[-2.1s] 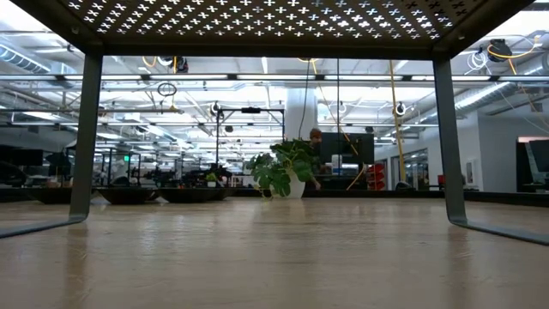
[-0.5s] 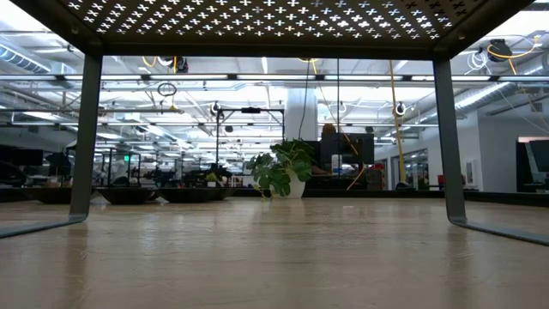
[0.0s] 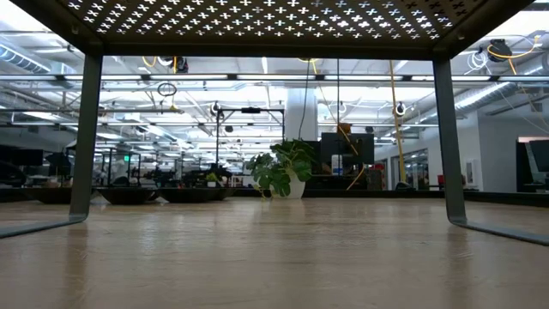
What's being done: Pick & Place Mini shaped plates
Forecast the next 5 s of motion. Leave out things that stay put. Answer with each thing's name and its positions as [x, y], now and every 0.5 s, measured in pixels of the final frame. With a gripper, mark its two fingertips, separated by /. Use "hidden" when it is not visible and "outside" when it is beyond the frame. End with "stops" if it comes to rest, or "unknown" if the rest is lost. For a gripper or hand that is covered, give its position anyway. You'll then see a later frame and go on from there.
robot's left gripper: outside outside outside outside outside [159, 69]/[167, 62] [126, 149]/[143, 154] [131, 186]/[145, 189] [126, 190]/[140, 195] [133, 173]/[147, 176] [128, 182]/[140, 184]
robot's right gripper: outside [438, 15]/[435, 21] [445, 39]/[440, 46] [439, 59]/[433, 63] [455, 61]/[444, 68] [447, 59]/[439, 64] stops

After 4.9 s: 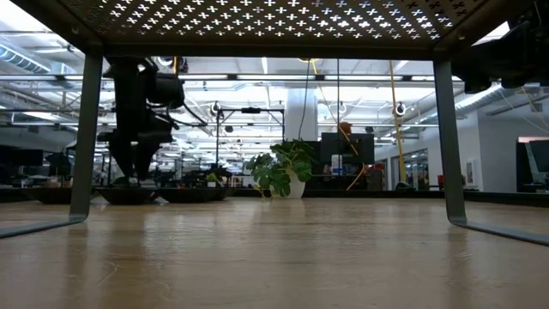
small black plate: [127, 193] [127, 193] [128, 193] [132, 190] [153, 152] [138, 62] hidden [152, 57] hidden hidden hidden
robot's left gripper: [130, 176]/[142, 178] [122, 192]/[134, 195] [120, 192]/[130, 195] [125, 184]/[126, 185] [140, 143]/[141, 142] [175, 35]/[175, 33] outside outside [167, 24]/[159, 9] [185, 42]/[172, 14] [135, 128]/[139, 121]

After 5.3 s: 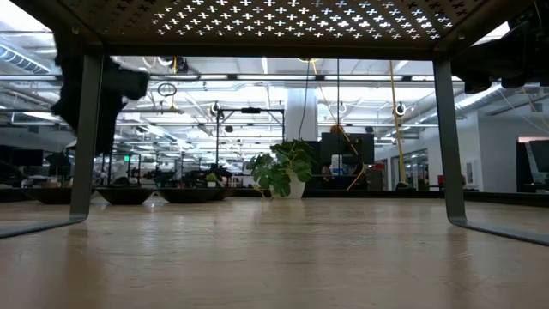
black shaped dish: [58, 196] [58, 196] [57, 196] [54, 195] [58, 191] [104, 148] [142, 96] hidden hidden hidden hidden
robot's left gripper: [98, 158]/[107, 156] [60, 187]/[71, 190] [58, 195]/[69, 198] [57, 195]/[66, 198] [62, 195]/[63, 195] [118, 139]/[118, 139] [169, 29]/[169, 29] outside outside outside outside

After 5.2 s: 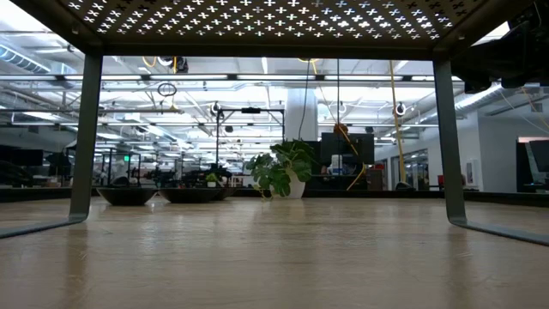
robot's left gripper: outside [159, 6]/outside [161, 22]/outside [152, 32]/[152, 22] outside outside outside outside outside outside outside

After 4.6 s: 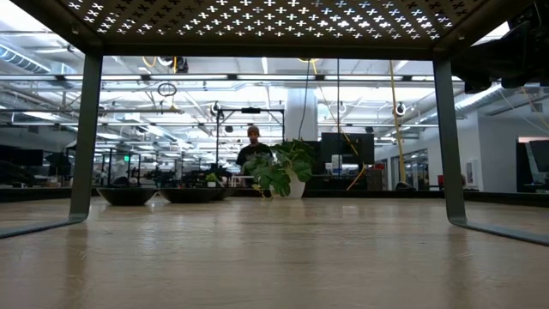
robot's left gripper: outside outside [222, 41]/[222, 38] [181, 58]/[180, 55] [144, 24]/[143, 19] outside outside outside outside outside outside

